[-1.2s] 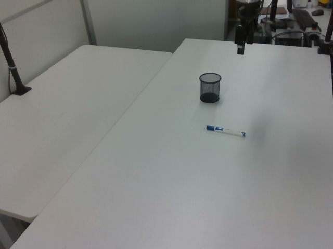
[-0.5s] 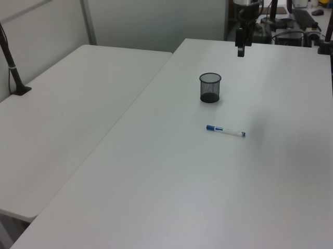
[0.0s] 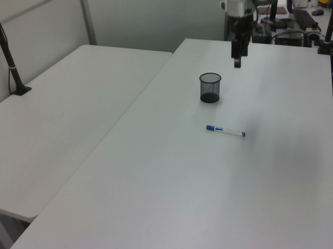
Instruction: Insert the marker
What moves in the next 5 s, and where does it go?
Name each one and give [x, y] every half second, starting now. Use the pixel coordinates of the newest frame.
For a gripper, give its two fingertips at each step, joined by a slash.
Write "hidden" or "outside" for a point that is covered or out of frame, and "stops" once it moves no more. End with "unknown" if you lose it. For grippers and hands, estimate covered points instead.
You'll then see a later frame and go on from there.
blue and white marker: [226, 131] [226, 131] [226, 131] [226, 131] [224, 129] [220, 111] [217, 75] [208, 54] [202, 56] [204, 65] [207, 72]
gripper: [244, 57]/[238, 67] [229, 85]/[222, 97] [220, 107]/[213, 118] [218, 121]/[212, 132] [212, 129]/[210, 132] [207, 113]/[205, 116] [208, 61]/[205, 63] [200, 41]/[197, 43] [194, 46]/[191, 47] [199, 62]/[196, 64] [200, 64]/[197, 65]

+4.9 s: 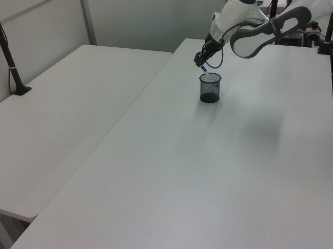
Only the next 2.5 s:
blue and white marker: [207, 73] [205, 71] [208, 84] stops
gripper: [200, 64]/[197, 66] [199, 62]/[196, 63] [204, 59]/[192, 64] [214, 54]/[199, 60] [230, 53]/[217, 64] [239, 44]/[233, 55]

